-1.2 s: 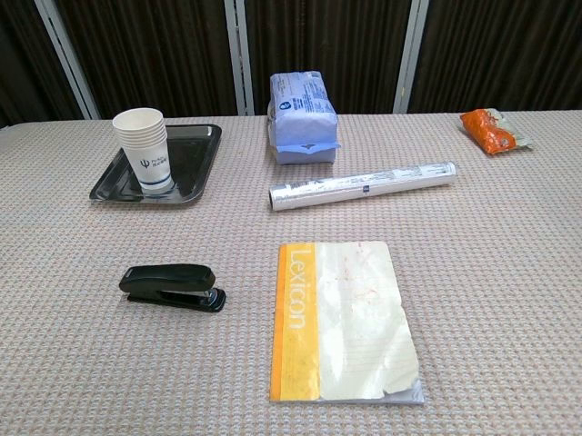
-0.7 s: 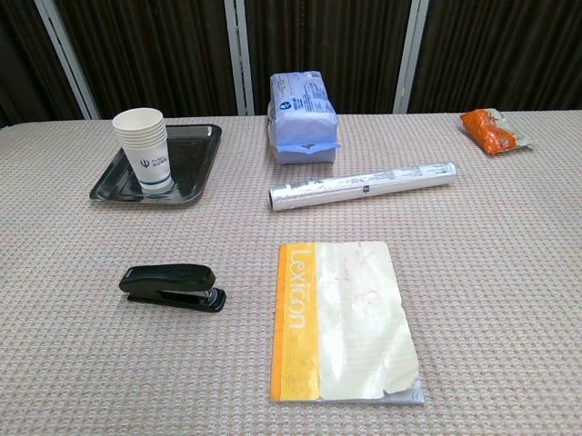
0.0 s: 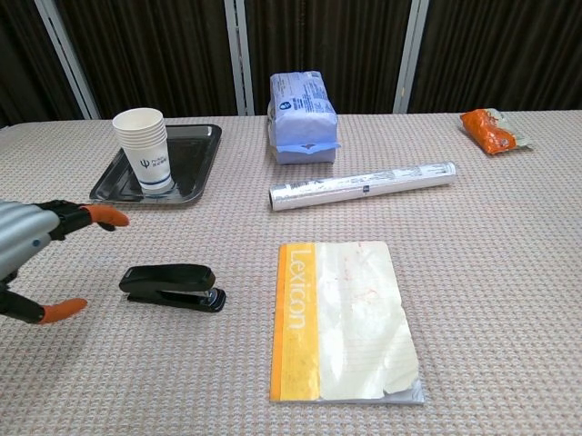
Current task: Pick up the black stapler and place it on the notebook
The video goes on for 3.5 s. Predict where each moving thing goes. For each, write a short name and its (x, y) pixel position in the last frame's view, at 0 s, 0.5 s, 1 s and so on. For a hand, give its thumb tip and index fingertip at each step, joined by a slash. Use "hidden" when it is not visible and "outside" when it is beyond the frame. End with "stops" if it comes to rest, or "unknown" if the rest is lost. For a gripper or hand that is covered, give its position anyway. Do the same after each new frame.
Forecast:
black stapler: (173, 287) (173, 287) (168, 295) (184, 286) (239, 258) (334, 255) (364, 267) (365, 284)
robot hand: (85, 302)/(127, 223) (142, 327)/(179, 257) (160, 321)/(172, 280) (186, 303)/(184, 276) (244, 274)/(236, 248) (336, 272)/(328, 244) (365, 281)/(364, 247) (359, 289)/(372, 229)

